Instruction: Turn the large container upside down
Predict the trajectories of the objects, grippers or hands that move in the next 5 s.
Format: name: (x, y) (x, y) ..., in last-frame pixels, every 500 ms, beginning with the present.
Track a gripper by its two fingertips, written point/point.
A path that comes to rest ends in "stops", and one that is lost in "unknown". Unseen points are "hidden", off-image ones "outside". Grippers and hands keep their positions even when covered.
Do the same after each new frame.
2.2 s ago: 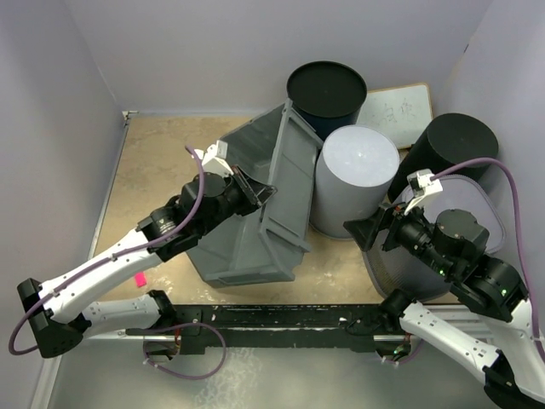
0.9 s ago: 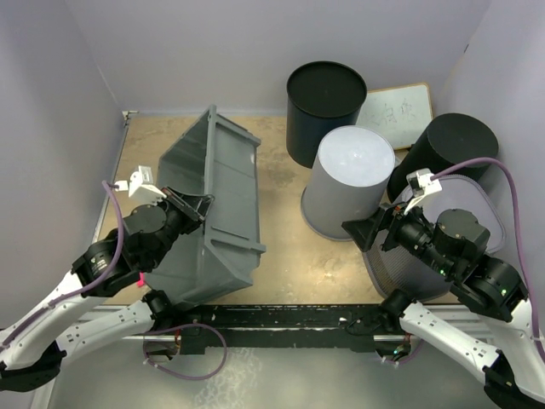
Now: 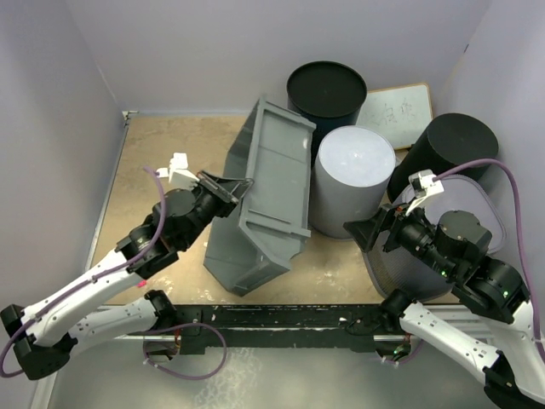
large grey plastic container: (261, 195) (220, 204) (206, 204) (205, 204) (204, 204) (208, 203) (218, 199) (231, 195) (243, 196) (253, 196) (252, 193)
robot's left gripper: (248, 180)/(249, 178) (195, 195)/(195, 194) (175, 210)/(176, 205) (162, 207)/(172, 188) (163, 198)/(178, 188) (160, 201)/(171, 195) (178, 197)/(180, 196) (200, 190)/(202, 189) (219, 187)/(222, 186) (222, 184)/(224, 184) (219, 181)/(221, 180)
robot's right gripper: (345, 222)/(370, 214) (343, 221)/(369, 213) (339, 220)/(364, 212) (339, 220)/(364, 212) (341, 221)/(366, 213) (342, 222)/(367, 214) (340, 222)/(364, 213) (291, 213)/(308, 206) (271, 221)/(285, 215) (272, 224)/(285, 219) (266, 223)/(279, 219)

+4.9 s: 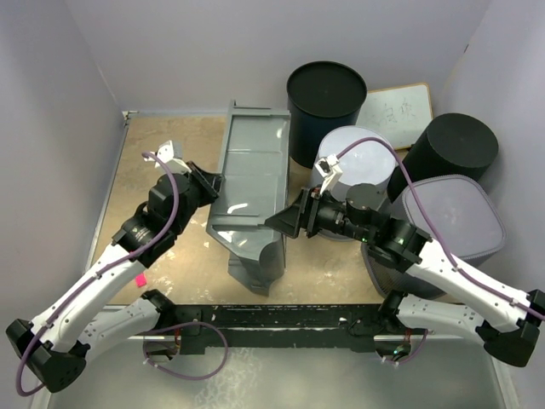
large grey plastic container: (253, 193) (249, 187) (249, 187) (248, 186) (247, 188) (244, 211) (240, 212) (239, 212) (223, 190) (211, 178) (210, 177)
robot's left gripper: (219, 182)/(221, 181) (215, 177)/(216, 176) (214, 176)/(216, 175) (213, 176)/(215, 176) (203, 183)/(205, 181) (186, 218)/(188, 218) (155, 196)/(166, 190) (156, 197)/(175, 189) (155, 195)/(177, 185) (144, 199)/(171, 184) (152, 194)/(179, 180)
robot's right gripper: (266, 223)/(278, 219) (272, 226)/(285, 221) (270, 224)/(285, 219) (259, 212)/(276, 209) (243, 204)/(256, 198) (228, 209)/(240, 203) (260, 223)/(275, 212) (289, 312)/(303, 295) (236, 282)/(259, 263) (226, 257)/(252, 240) (297, 248)/(325, 240)

